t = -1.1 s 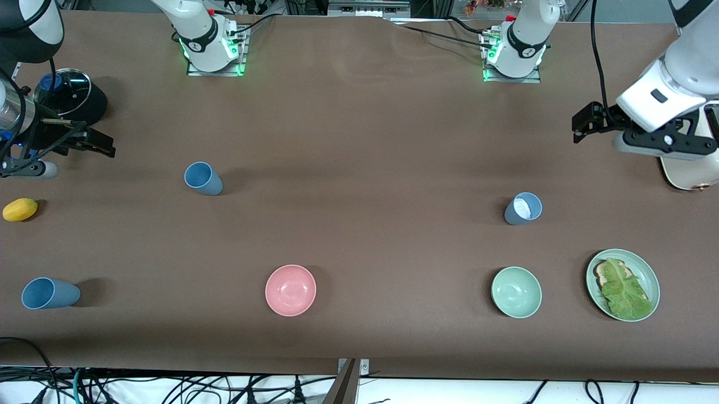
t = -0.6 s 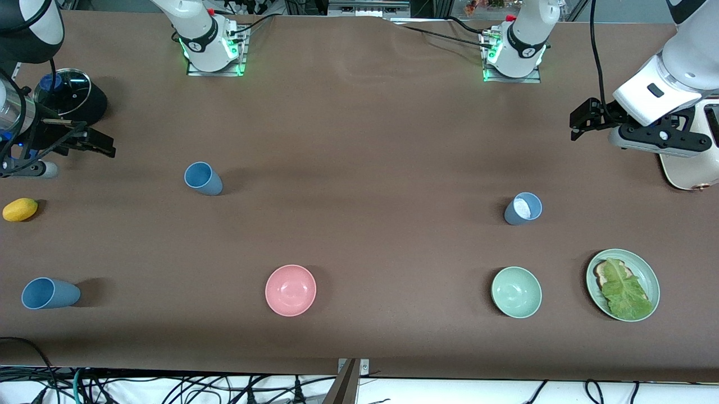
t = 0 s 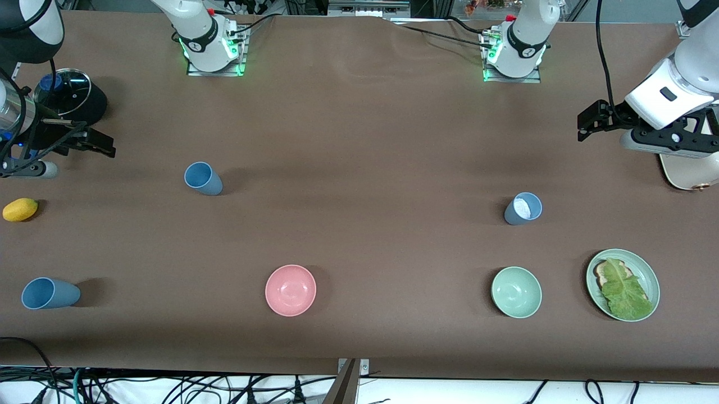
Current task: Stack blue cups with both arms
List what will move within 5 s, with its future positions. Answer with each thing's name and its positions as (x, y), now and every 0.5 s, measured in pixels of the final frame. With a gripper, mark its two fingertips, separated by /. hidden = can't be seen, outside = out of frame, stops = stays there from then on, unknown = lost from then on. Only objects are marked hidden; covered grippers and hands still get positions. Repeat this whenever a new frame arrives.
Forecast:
blue cup: (203, 178) (203, 178) (203, 178) (203, 178) (203, 178) (203, 178) (203, 178) (203, 179) (206, 183) (243, 186) (308, 179)
blue cup: (522, 209) (522, 209) (522, 209) (522, 209) (521, 210) (476, 201) (422, 191) (389, 186) (383, 185) stops
robot's left gripper: (581, 137)/(626, 144) (574, 162)/(615, 167) (541, 205)/(575, 209) (528, 210)/(548, 212) (535, 211)/(536, 212) (491, 204)/(493, 204) (424, 185)/(426, 185) (395, 184)/(397, 184) (388, 188)/(405, 185) (423, 175)/(459, 170) (488, 186)/(527, 183)
robot's right gripper: (69, 152)/(112, 154) (69, 152)/(112, 154) (70, 152)/(112, 154) (81, 156)/(122, 158) (128, 170)/(163, 170) (157, 174)/(188, 173) (163, 177)/(192, 176) (181, 179)/(191, 179) (188, 184)/(189, 184) (236, 193)/(237, 193) (321, 187)/(323, 188)

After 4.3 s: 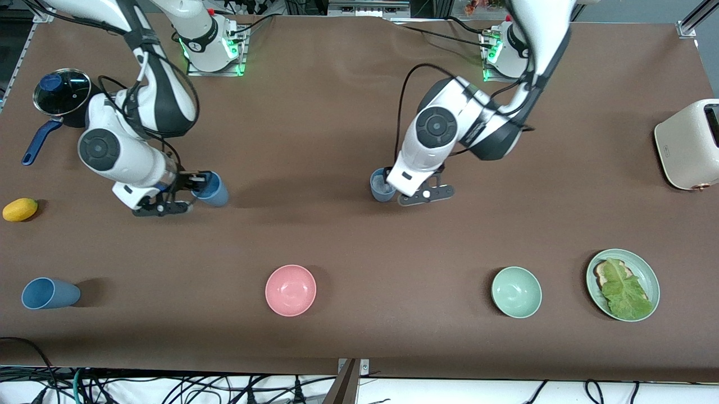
blue cup: (210, 189) (276, 182) (342, 176) (380, 171) (384, 169) (385, 171) (385, 174) stops
robot's left gripper: (395, 180)/(424, 175) (463, 181)/(501, 177) (502, 192)/(542, 191) (538, 200)/(580, 200) (563, 185)/(606, 182) (576, 167)/(619, 163) (574, 166)/(617, 163) (574, 165)/(617, 161) (581, 160)/(624, 155) (577, 159)/(620, 155) (560, 152)/(604, 150)
robot's right gripper: (195, 189)/(196, 189) (289, 191)/(291, 191) (343, 180)/(345, 180) (367, 166)/(368, 166) (370, 163)/(372, 163) (368, 167)/(369, 167) (369, 172)/(370, 173) (363, 174)/(373, 177) (333, 179)/(365, 188) (240, 200)/(274, 207) (155, 197)/(191, 206)

